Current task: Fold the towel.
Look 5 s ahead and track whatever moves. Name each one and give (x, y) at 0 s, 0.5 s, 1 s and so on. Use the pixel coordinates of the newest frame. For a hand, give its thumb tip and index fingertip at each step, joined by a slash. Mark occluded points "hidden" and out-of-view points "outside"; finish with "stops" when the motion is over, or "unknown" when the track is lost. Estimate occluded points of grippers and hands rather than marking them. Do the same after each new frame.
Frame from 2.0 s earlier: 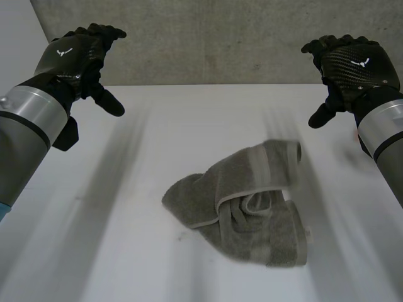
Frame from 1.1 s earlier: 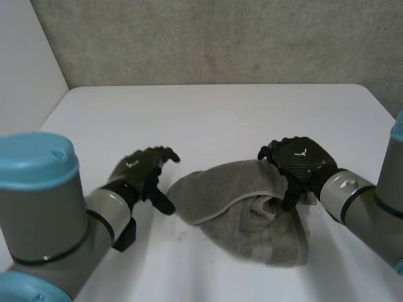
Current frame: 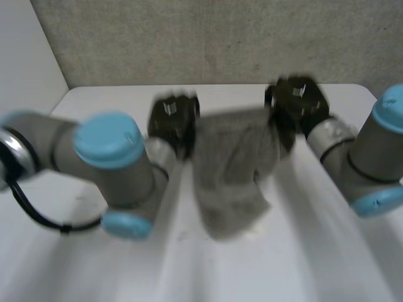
gray towel: (232, 164) (217, 175) (217, 178) (226, 177) (234, 175) (236, 173) (233, 169) (226, 162) (204, 116) (199, 157) (204, 170)
left robot hand: (191, 134)/(197, 118) (183, 207)/(204, 164) (172, 231)/(195, 181) (159, 223)/(175, 178) (169, 206)/(185, 168) (177, 185)/(192, 156) (155, 165)/(168, 147) (143, 134)/(154, 124) (120, 130)/(129, 119) (114, 185)/(125, 168) (119, 171)/(127, 157)
right robot hand: (277, 118)/(268, 105) (272, 174)/(261, 164) (286, 190)/(275, 180) (312, 178)/(303, 168) (329, 169)/(321, 160) (337, 161)/(329, 152) (342, 152)/(334, 143) (318, 122)/(309, 115) (308, 102)/(298, 96) (302, 178)/(292, 172) (299, 224)/(277, 188)

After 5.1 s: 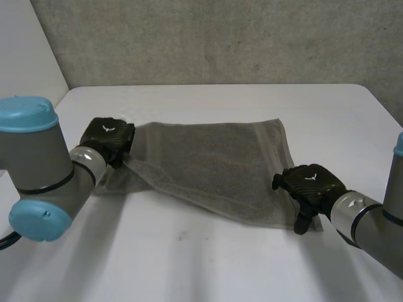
gray towel: (205, 170) (204, 167) (208, 149) (217, 137) (209, 133) (200, 126) (205, 166) (205, 169) (205, 172) stops
left robot hand: (120, 164)/(128, 152) (120, 155)/(128, 143) (93, 133)/(104, 121) (76, 94)/(89, 83) (103, 105)/(112, 96) (109, 155)/(119, 131) (129, 214)/(145, 170) (133, 204)/(155, 171) (136, 195)/(164, 172) (131, 196)/(165, 172) (129, 194)/(159, 172)
right robot hand: (299, 231)/(274, 187) (280, 210)/(266, 182) (298, 145)/(286, 134) (322, 82)/(310, 72) (298, 100)/(289, 92) (294, 137)/(283, 128) (298, 183)/(287, 175) (298, 189)/(287, 181) (298, 195)/(287, 187) stops

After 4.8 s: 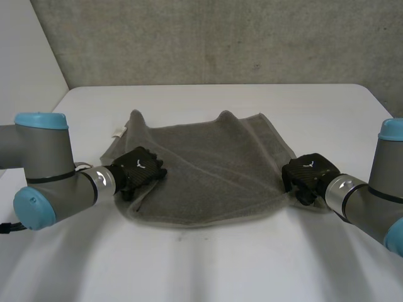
gray towel: (205, 172) (205, 172) (212, 154) (179, 171) (162, 170) (154, 155) (175, 137) (195, 100) (215, 60) (204, 143) (201, 152)
left robot hand: (128, 198)/(165, 172) (130, 189)/(150, 172) (67, 124)/(85, 106) (56, 109)/(72, 94) (47, 86)/(60, 73) (37, 59)/(50, 45) (49, 85)/(60, 68) (59, 50)/(71, 40) (69, 0)/(82, 0) (98, 143)/(108, 131) (79, 155)/(86, 140)
right robot hand: (300, 197)/(288, 190) (300, 197)/(288, 190) (338, 144)/(329, 140) (279, 199)/(259, 153) (227, 226)/(209, 172) (181, 236)/(170, 196) (290, 113)/(280, 95) (321, 49)/(311, 42) (334, 0)/(322, 0) (294, 150)/(284, 145) (307, 182)/(303, 171)

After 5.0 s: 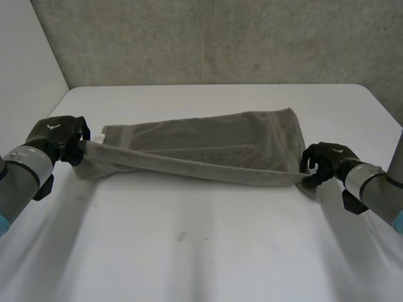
gray towel: (201, 152) (210, 155) (220, 182) (215, 179) (210, 176) (205, 172) (239, 176) (256, 179) (220, 182) (218, 183) (209, 184)
left robot hand: (79, 155)/(86, 140) (82, 189)/(92, 174) (77, 199)/(88, 182) (84, 193)/(96, 163) (92, 187)/(103, 144) (99, 181)/(111, 125) (100, 182)/(111, 126) (96, 181)/(107, 124) (98, 184)/(109, 128) (101, 187)/(113, 130) (102, 184)/(114, 127)
right robot hand: (307, 182)/(303, 171) (345, 172)/(334, 164) (363, 175)/(347, 163) (354, 181)/(338, 166) (345, 188)/(330, 169) (336, 194)/(321, 172) (378, 171)/(371, 160) (322, 146)/(311, 136) (192, 211)/(169, 184) (268, 202)/(246, 157) (255, 171)/(242, 148)

